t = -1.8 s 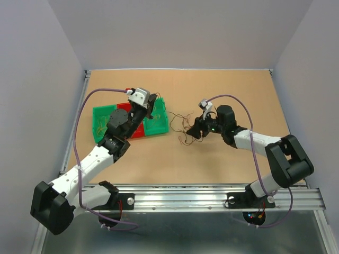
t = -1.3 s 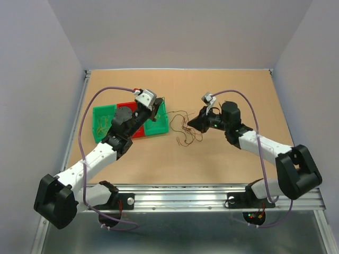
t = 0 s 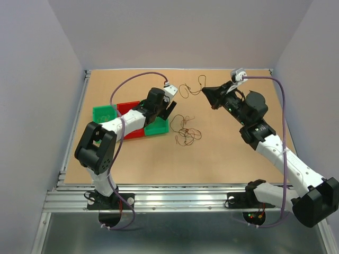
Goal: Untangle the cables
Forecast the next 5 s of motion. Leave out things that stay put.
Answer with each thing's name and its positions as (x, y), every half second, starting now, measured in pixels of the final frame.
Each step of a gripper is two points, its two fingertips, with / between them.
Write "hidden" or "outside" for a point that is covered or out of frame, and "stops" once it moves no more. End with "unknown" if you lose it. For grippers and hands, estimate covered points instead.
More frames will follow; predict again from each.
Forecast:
thin yellow cable: hidden hidden hidden hidden hidden hidden hidden (138, 103) (111, 120) (109, 131) (110, 133)
thin black cable: (193, 88) (196, 90) (199, 93) (201, 94) (201, 94) (196, 96) (187, 100) (175, 103) (152, 107) (148, 110) (147, 112)
robot's left gripper: (155, 103)/(167, 111) (153, 105)/(165, 113) (150, 104)/(161, 113) (144, 109)/(156, 118) (143, 108)/(155, 117) (153, 119)/(153, 119) (154, 98)/(154, 98) (130, 94)/(130, 94) (103, 113)/(103, 113) (102, 124)/(102, 124) (105, 129)/(105, 129)
robot's right gripper: (202, 88)/(202, 88) (207, 88)/(207, 88) (207, 89)/(207, 89) (208, 91)/(208, 91) (207, 91)/(207, 91) (208, 91)/(208, 91) (201, 94)/(201, 94) (184, 100)/(184, 100) (159, 101)/(159, 101) (153, 109)/(153, 109) (149, 112)/(149, 112)

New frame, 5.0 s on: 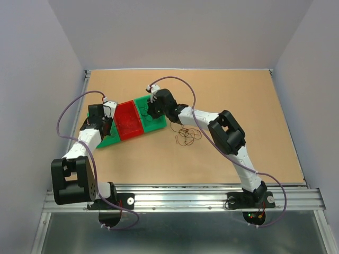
green and red three-bin tray: (128, 120) (132, 119) (136, 118) (140, 119) stops
thin yellow cable: (110, 133) (110, 129) (112, 125) (115, 124) (119, 124) (119, 123) (117, 122) stops
thin black cable: (147, 112) (151, 110) (156, 110) (160, 111) (162, 112) (162, 112) (164, 114) (165, 116) stops
robot's left gripper: (105, 129)/(105, 129) (107, 123)/(107, 123) (111, 119)/(111, 119) (106, 112)/(112, 113) (105, 110)/(114, 112) (102, 109)/(115, 112) (94, 115)/(105, 117) (101, 117)/(103, 117) (93, 113)/(103, 115) (96, 113)/(103, 116) (102, 113)/(102, 113)
robot's right gripper: (149, 112)/(149, 112) (155, 108)/(155, 108) (160, 109)/(160, 109) (159, 111)/(163, 110) (163, 110)/(169, 107) (164, 116)/(172, 113) (169, 113)/(178, 109) (172, 113)/(181, 110) stops

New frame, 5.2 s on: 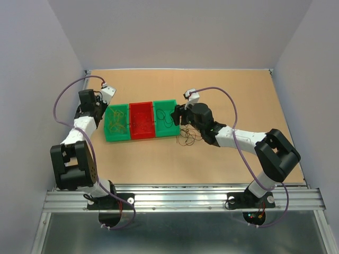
thin black cable: (189, 132) (189, 132) (189, 132) (189, 132) (189, 132) (189, 131) (190, 132) (191, 134) (191, 133) (187, 131) (180, 125)
thin red cable: (188, 132) (188, 132) (188, 132) (188, 132) (188, 132) (189, 130) (192, 128) (193, 129) (192, 127) (188, 124) (184, 114)
robot's left gripper: (99, 109)/(99, 109) (110, 116)/(110, 116) (123, 125)/(123, 125) (111, 110)/(119, 113) (118, 102)/(130, 108) (173, 93)/(183, 103) (180, 104)/(187, 119) (194, 126)/(196, 129) (194, 121)/(194, 121) (186, 111)/(186, 111) (177, 103)/(177, 103)
robot's right gripper: (171, 113)/(181, 110) (171, 114)/(181, 110) (173, 115)/(182, 111) (183, 118)/(192, 116) (190, 119)/(190, 119) (196, 112)/(196, 112) (203, 114)/(203, 114) (202, 114)/(202, 114) (200, 114)/(206, 112) (192, 126)/(203, 117) (180, 136)/(188, 126)

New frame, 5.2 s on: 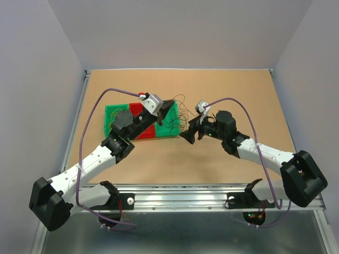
thin black cable: (177, 121) (175, 123) (173, 124) (172, 123) (170, 123) (168, 122) (169, 122) (169, 122) (169, 121) (169, 120) (166, 119)
thin red cable: (182, 110) (179, 108) (177, 107) (177, 106) (176, 106) (175, 105) (174, 104) (173, 102) stops
robot's left gripper: (174, 101)/(174, 101) (170, 99)/(170, 99) (168, 99)/(168, 99) (167, 99)/(167, 99) (167, 99)/(167, 99) (167, 99)/(167, 99) (163, 97)/(163, 97) stops
robot's right gripper: (178, 134)/(186, 124) (177, 133)/(184, 121) (180, 135)/(187, 124) (181, 141)/(186, 131) (161, 137)/(169, 130) (159, 125)/(161, 124) (177, 142)/(181, 138) (173, 147)/(183, 137) (164, 147)/(174, 138) (162, 139)/(174, 131) (157, 118)/(160, 116)

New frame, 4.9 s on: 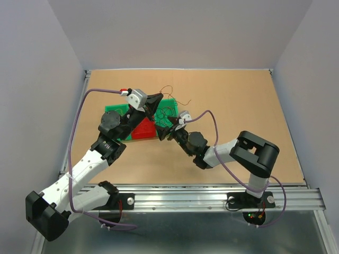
green and red three-bin tray: (141, 121) (141, 121) (141, 121) (142, 121) (143, 120) (145, 119) (147, 118) stops
thin yellow cable: (117, 121) (117, 121) (117, 121) hidden hidden hidden (124, 125) stops
thin black cable: (166, 118) (167, 123) (169, 128) (169, 130) (170, 131) (173, 130) (174, 128) (173, 124) (172, 123) (171, 119) (171, 114)
thin red cable: (172, 101) (165, 86) (156, 74) (154, 89) hidden hidden (148, 119) stops
robot's left gripper: (162, 94)/(162, 94) (156, 64)/(156, 64) (141, 50)/(141, 50) (144, 102)/(144, 102) (133, 115)/(133, 115) (139, 113)/(142, 114) (134, 109)/(141, 112) (136, 109)/(146, 116) stops
robot's right gripper: (155, 123)/(166, 117) (167, 126)/(167, 126) (170, 130)/(170, 130) (142, 124)/(142, 124) (142, 124)/(142, 124) (148, 116)/(148, 116) (149, 117)/(161, 113) (169, 138)/(183, 132) (175, 134)/(175, 134) (167, 117)/(167, 117) (163, 108)/(163, 108)

